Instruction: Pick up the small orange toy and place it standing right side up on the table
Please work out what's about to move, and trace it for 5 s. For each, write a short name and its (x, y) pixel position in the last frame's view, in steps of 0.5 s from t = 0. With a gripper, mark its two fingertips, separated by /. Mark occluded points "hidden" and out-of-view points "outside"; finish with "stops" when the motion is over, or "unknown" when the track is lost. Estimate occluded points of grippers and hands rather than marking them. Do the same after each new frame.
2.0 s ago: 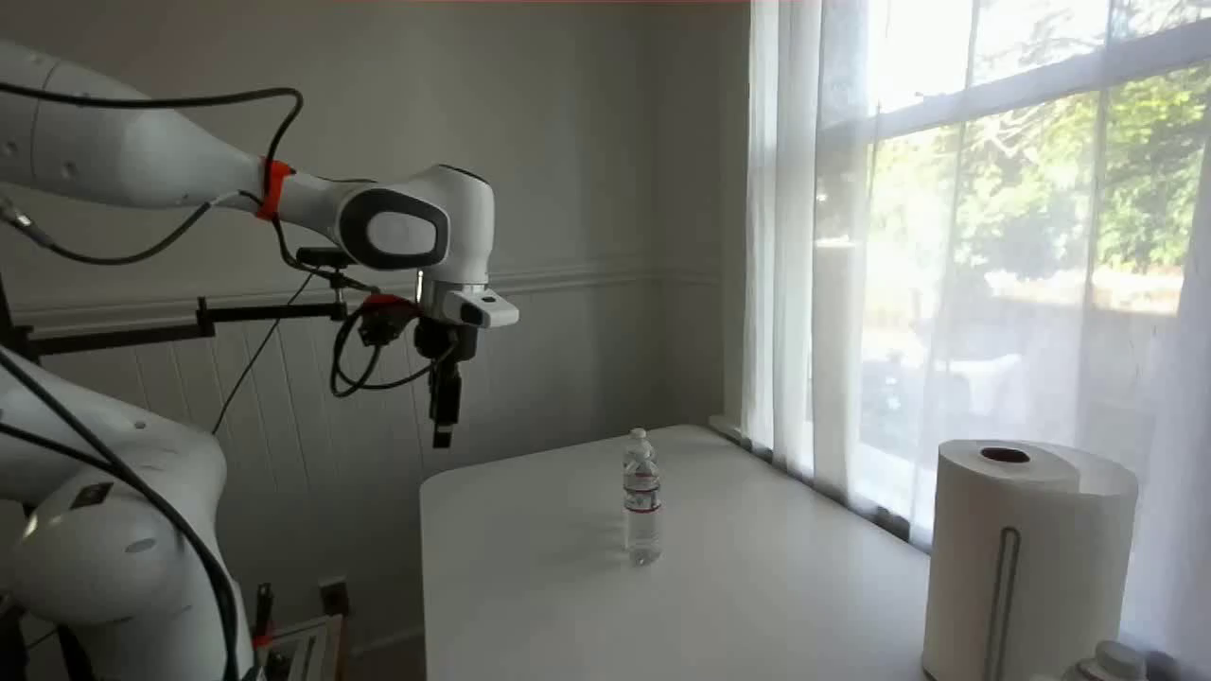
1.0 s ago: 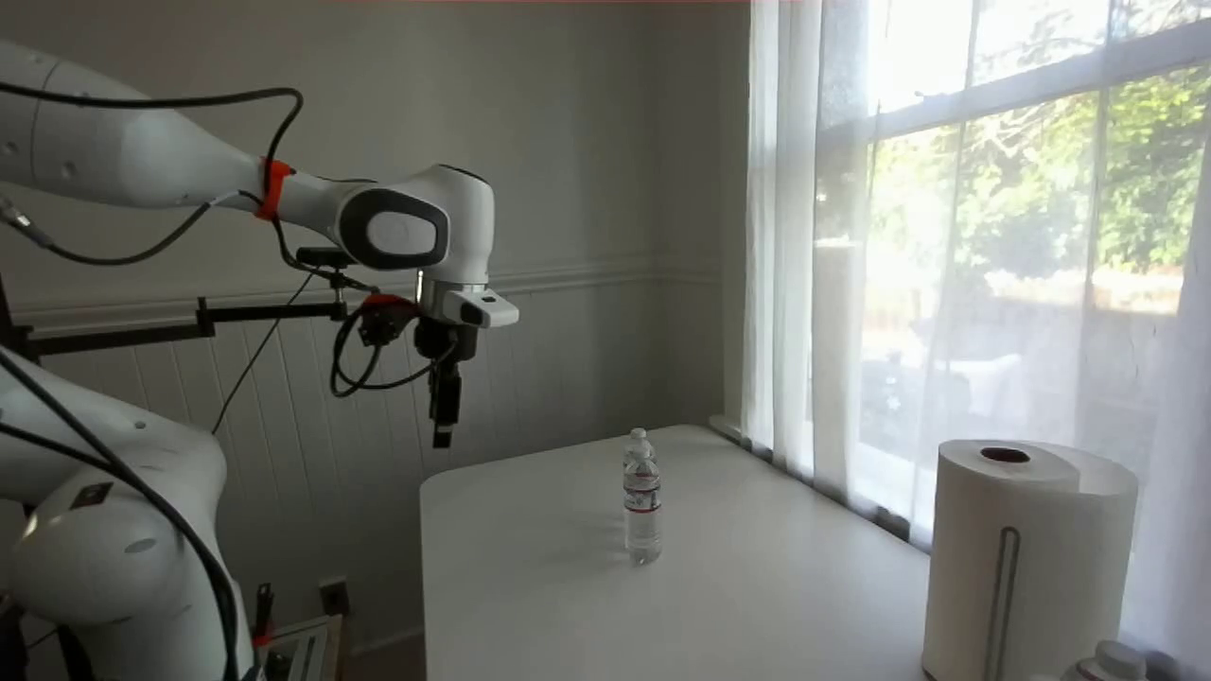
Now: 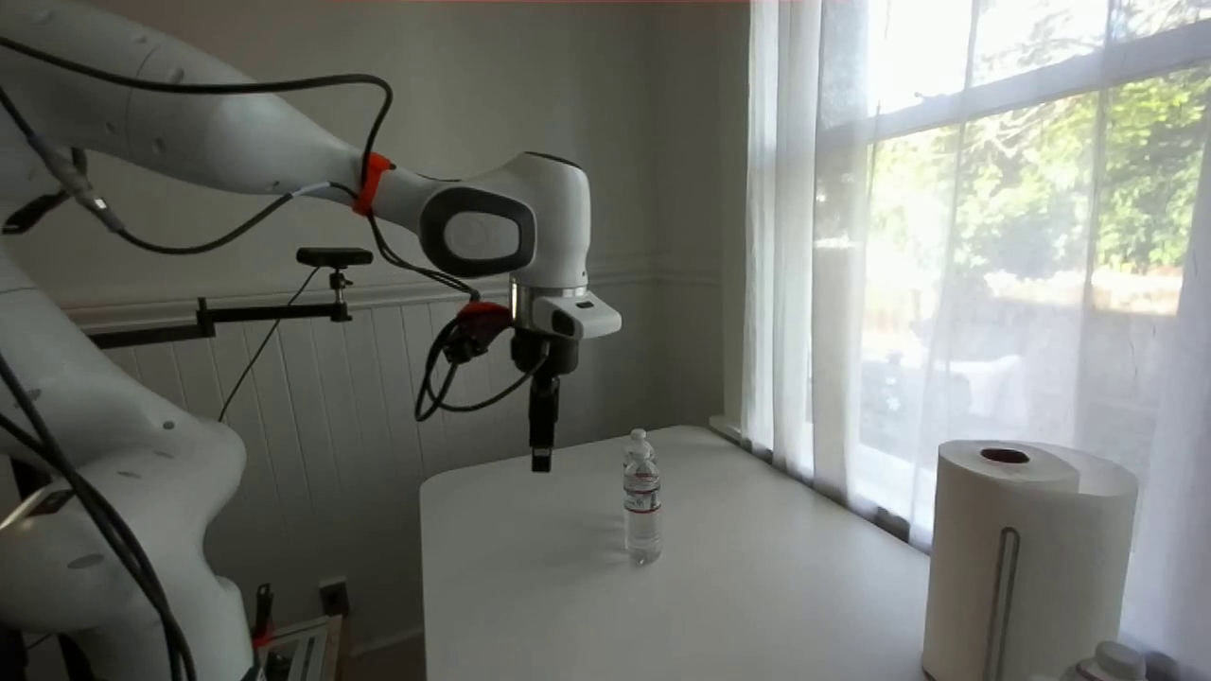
gripper: (543, 470)/(547, 437) (590, 522)/(597, 481) (610, 538)/(618, 494) (622, 547)/(629, 501) (661, 606)/(661, 547) (705, 649)/(703, 587) outside/(722, 627) outside/(732, 651) outside/(735, 666) stops

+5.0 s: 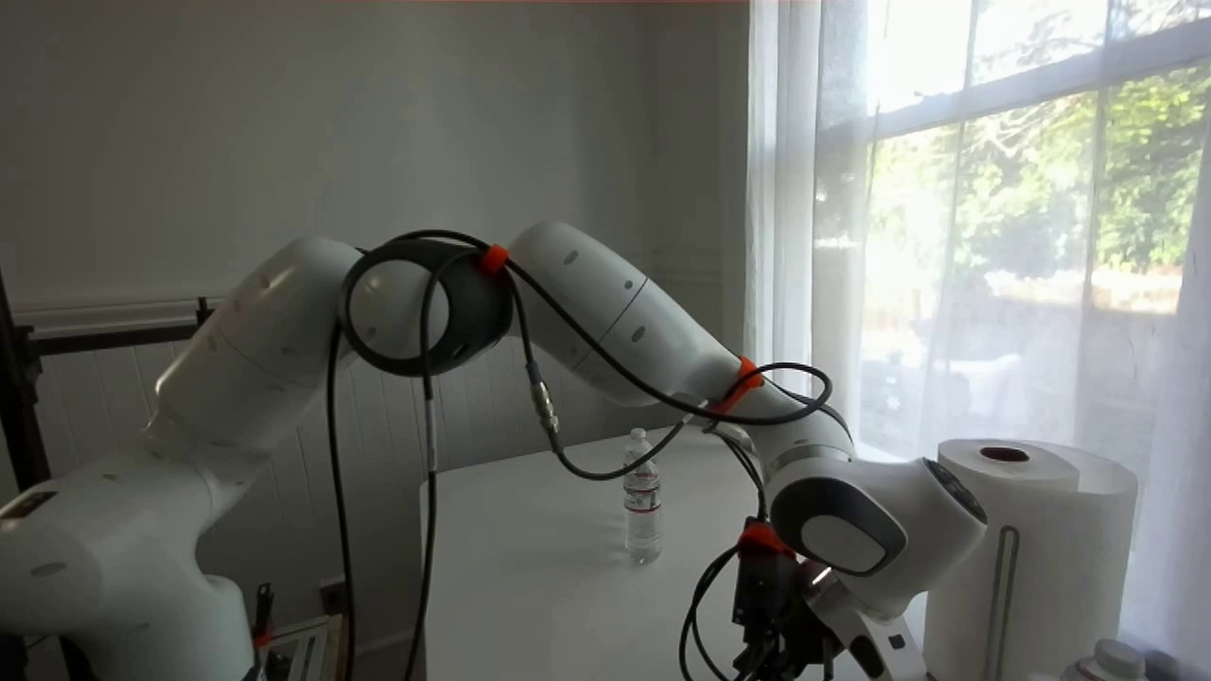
small orange toy figure: hidden hidden hidden (747, 640) (764, 634) (765, 632) (760, 641) (766, 648) (772, 654) (778, 661) (782, 666)
gripper: outside/(738, 675) outside outside (757, 641)/(757, 633) (772, 633)/(771, 626) (771, 625)/(769, 618) (763, 635)/(762, 627) (758, 645)/(756, 637) (773, 641)/(771, 634) (780, 653)/(777, 646) (783, 648)/(781, 641)

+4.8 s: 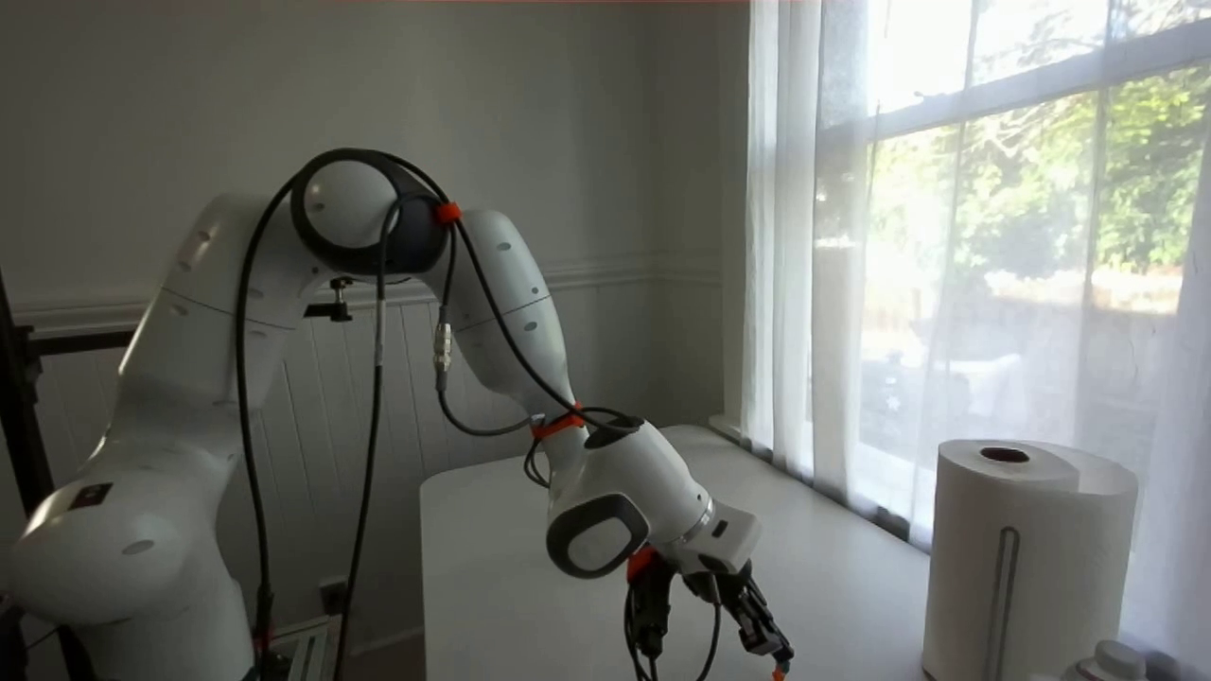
gripper: (782, 653)/(779, 646) (782, 653)/(780, 645) (780, 644)/(778, 637) (780, 644)/(778, 637) (780, 644)/(778, 637) (781, 647)/(779, 639) (781, 647)/(778, 640) (780, 649)/(777, 640) (775, 674)/(763, 635) (782, 661)/(762, 606) (796, 616)/(773, 564)

